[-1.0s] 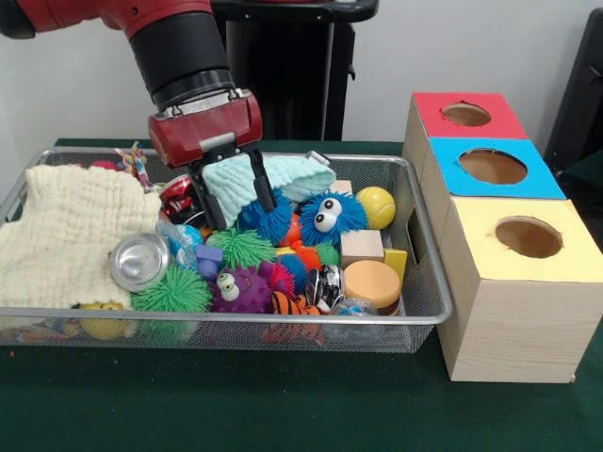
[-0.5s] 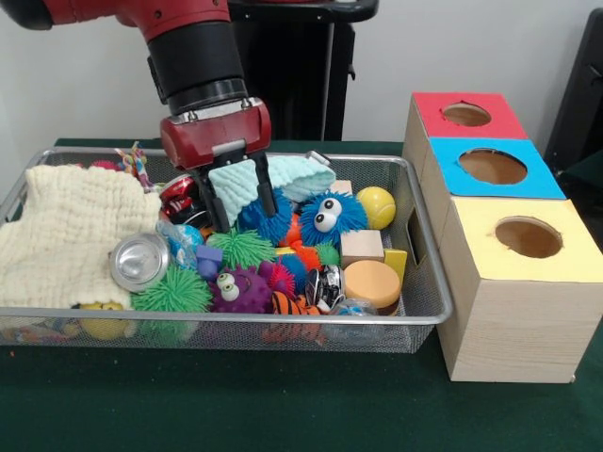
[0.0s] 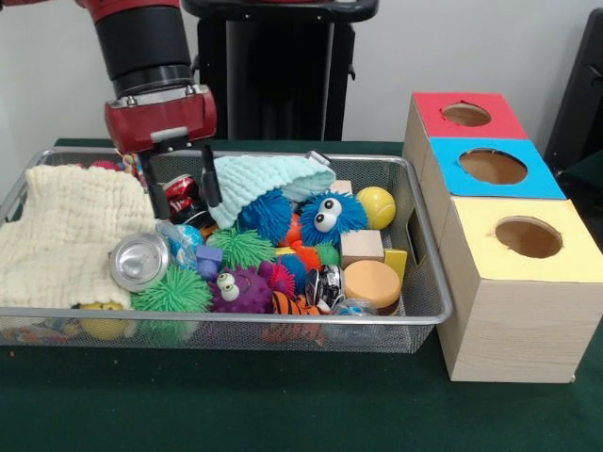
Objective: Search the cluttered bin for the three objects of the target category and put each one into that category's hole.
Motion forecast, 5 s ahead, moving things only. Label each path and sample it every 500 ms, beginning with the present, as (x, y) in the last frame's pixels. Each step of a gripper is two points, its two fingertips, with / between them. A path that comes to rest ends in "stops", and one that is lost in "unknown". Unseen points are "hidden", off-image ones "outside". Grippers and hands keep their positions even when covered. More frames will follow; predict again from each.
gripper: (197, 207)/(158, 216) (173, 207)/(134, 216) (183, 212)/(145, 220) (206, 217)/(168, 227) (207, 220)/(168, 230) (200, 223)/(162, 232) (187, 219)/(150, 226) (184, 215)/(150, 221) (198, 222)/(164, 228) (211, 232)/(178, 236) (204, 231)/(171, 235)

